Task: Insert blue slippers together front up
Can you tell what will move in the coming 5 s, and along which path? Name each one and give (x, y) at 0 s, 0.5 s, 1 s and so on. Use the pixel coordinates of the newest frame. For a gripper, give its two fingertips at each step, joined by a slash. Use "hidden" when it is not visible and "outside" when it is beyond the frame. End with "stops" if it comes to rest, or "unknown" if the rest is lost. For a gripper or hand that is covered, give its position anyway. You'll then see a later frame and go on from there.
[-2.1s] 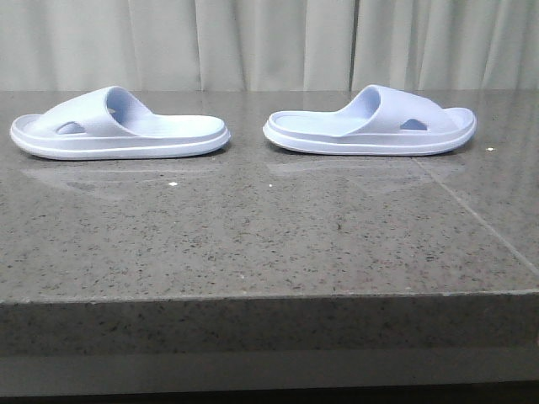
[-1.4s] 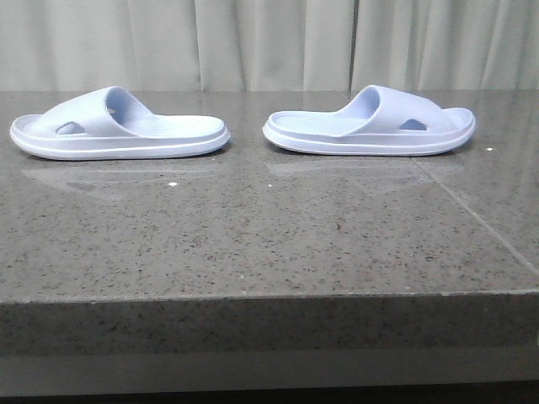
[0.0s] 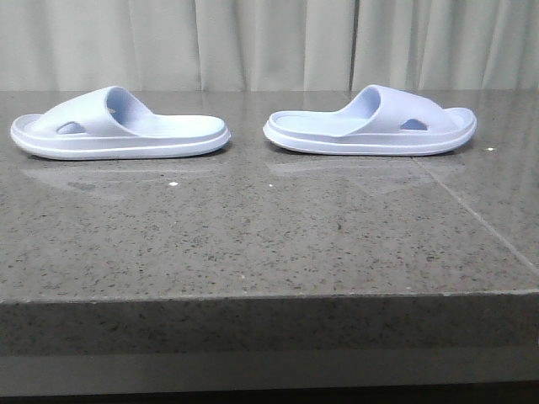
light blue slipper: (120, 128) (120, 128) (120, 128) (120, 128) (120, 128) (120, 128) (120, 128) (120, 128) (125, 128) (134, 127) (141, 128)
left gripper: outside outside outside outside outside outside (22, 113)/(0, 141) (38, 111)/(18, 141) (53, 113)/(34, 140) (58, 118)/(45, 138) (61, 123)/(53, 136)

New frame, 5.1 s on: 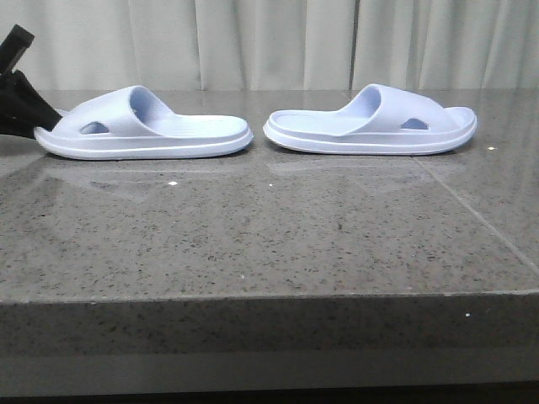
light blue slipper: (142, 128) (144, 121) (144, 107) (147, 94) (147, 93) (147, 94) (147, 94) (147, 94) (145, 95) (143, 97) (145, 93)
light blue slipper: (371, 125) (371, 125) (371, 125) (371, 125) (371, 125) (371, 125) (371, 125) (371, 125) (368, 123) (362, 122) (377, 93)
left gripper: (61, 124)/(54, 136) (64, 102)/(56, 114) (64, 79)/(55, 90) (66, 69)/(57, 82) stops
right gripper: outside outside outside outside (527, 64)/(533, 77) (501, 68)/(506, 79) (471, 79)/(483, 94) (449, 94)/(473, 116) (431, 102)/(457, 128) (425, 100)/(443, 123) (448, 70)/(462, 91)

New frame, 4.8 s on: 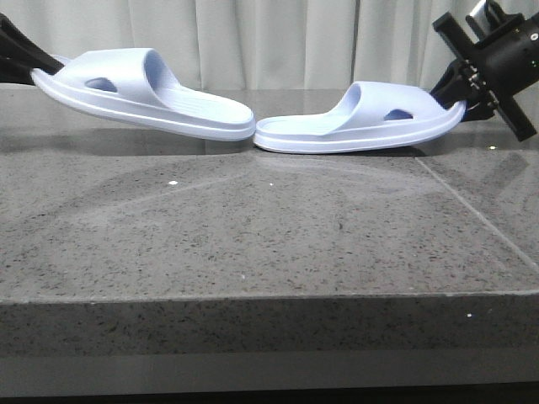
light blue slipper: (143, 97) (148, 87) (165, 73) (182, 91) (199, 92) (208, 93) (209, 94) (210, 99) (205, 114) (204, 123) (202, 128)
light blue slipper: (361, 121) (398, 52) (306, 53) (262, 68) (255, 72) (259, 73) (261, 73) (268, 74) (262, 89) (258, 94) (254, 95)
left gripper: (63, 69)/(55, 82) (68, 63)/(59, 76) (85, 50)/(77, 63) (108, 49)/(99, 61) (131, 48)/(123, 61) (141, 50)/(133, 63) (141, 48)/(131, 65) (141, 43)/(125, 70) (133, 35)/(112, 89) (78, 36)/(47, 95) (38, 45)/(19, 75)
right gripper: (428, 99)/(443, 119) (476, 29)/(488, 51) (383, 33)/(395, 56) (337, 59)/(347, 80) (328, 65)/(339, 86) (331, 66)/(341, 87) (332, 64)/(341, 91) (336, 60)/(340, 101) (350, 62)/(366, 106) (381, 60)/(404, 96) (424, 48)/(440, 68)

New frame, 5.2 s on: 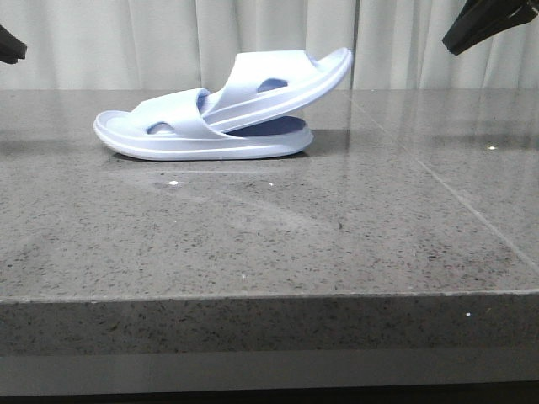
right gripper: (445, 41)/(454, 52) (460, 30)/(470, 41) outside outside outside outside outside outside outside outside outside

